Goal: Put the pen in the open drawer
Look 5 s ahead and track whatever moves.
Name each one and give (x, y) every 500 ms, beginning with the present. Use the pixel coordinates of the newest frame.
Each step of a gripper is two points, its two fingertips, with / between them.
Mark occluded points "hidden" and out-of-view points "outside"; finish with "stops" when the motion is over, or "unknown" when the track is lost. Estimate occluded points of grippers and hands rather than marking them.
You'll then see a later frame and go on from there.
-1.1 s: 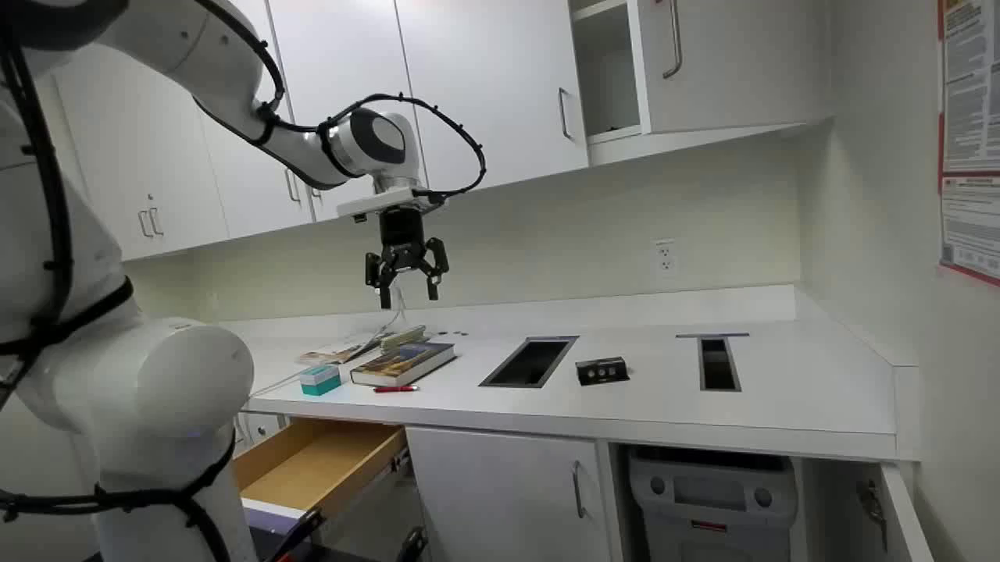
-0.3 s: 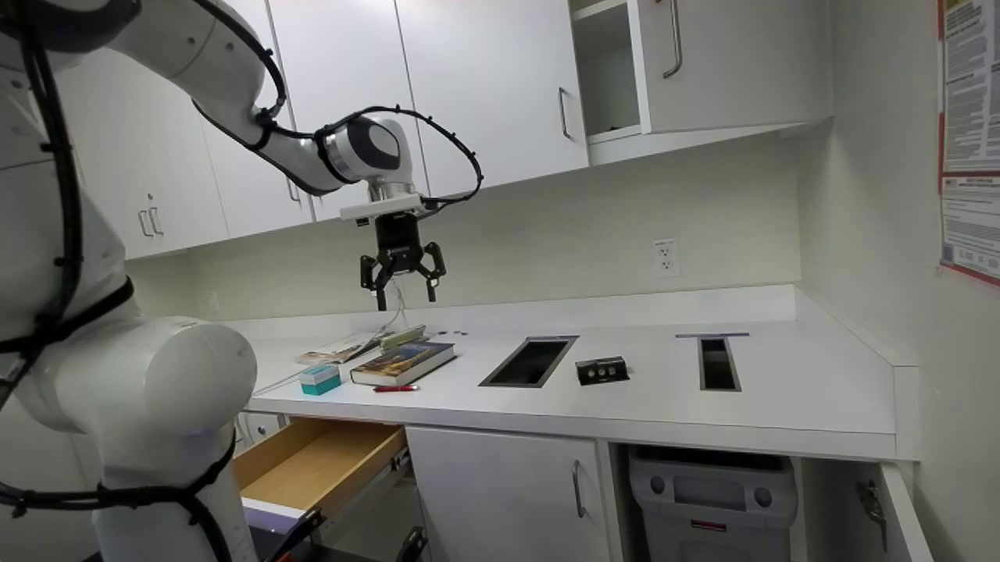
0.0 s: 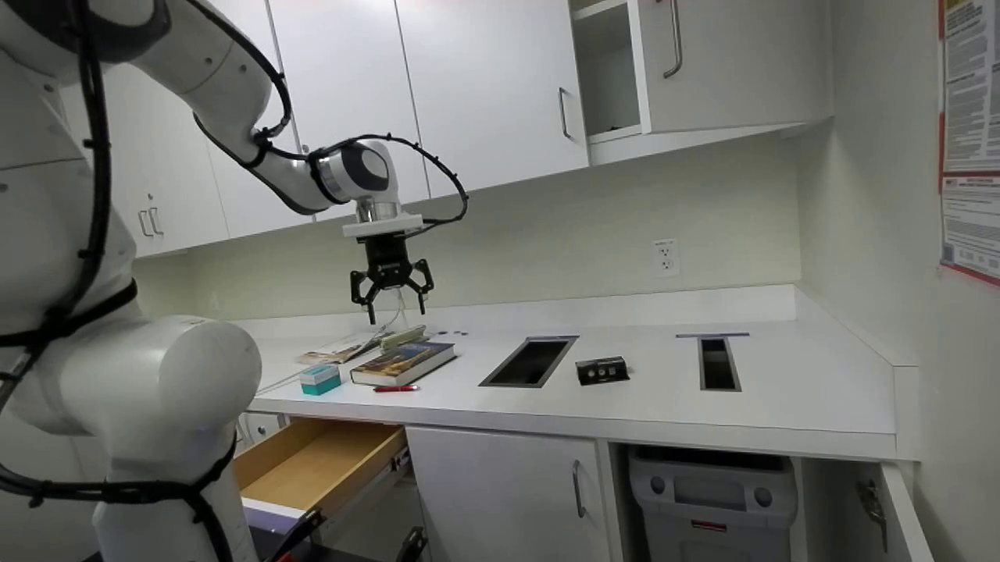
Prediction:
gripper: (421, 315)/(375, 325) (415, 325)/(371, 334) (416, 335)/(377, 344) (403, 352)/(375, 362) (396, 351)/(372, 362) (411, 357)/(392, 373) (421, 363)/(403, 379) (420, 368)/(404, 382) (417, 374)/(400, 389) (414, 383)/(402, 393) (412, 386)/(409, 388)

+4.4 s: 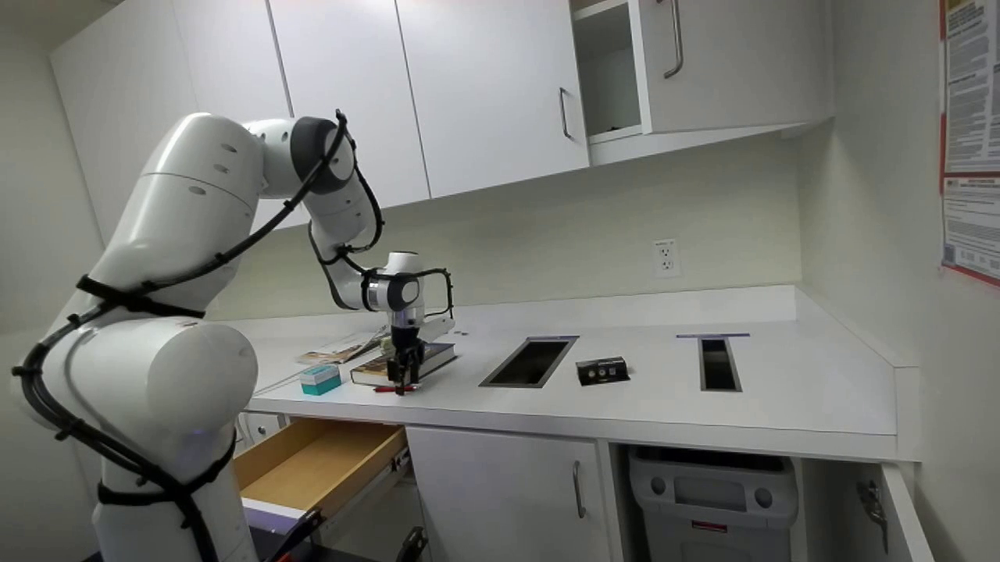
red pen: (395, 389) (391, 386) (388, 383) (379, 384) (354, 396) (342, 406) (311, 434) (305, 465) (305, 482) stops
gripper: (414, 382)/(401, 393) (412, 386)/(408, 389) (411, 379)/(408, 382) (387, 387)/(383, 389) (367, 398)/(362, 400) (356, 408)/(351, 410) (322, 433)/(317, 438) (322, 465)/(317, 470) (315, 480)/(310, 487) (323, 453)/(306, 475) (307, 427)/(284, 452)

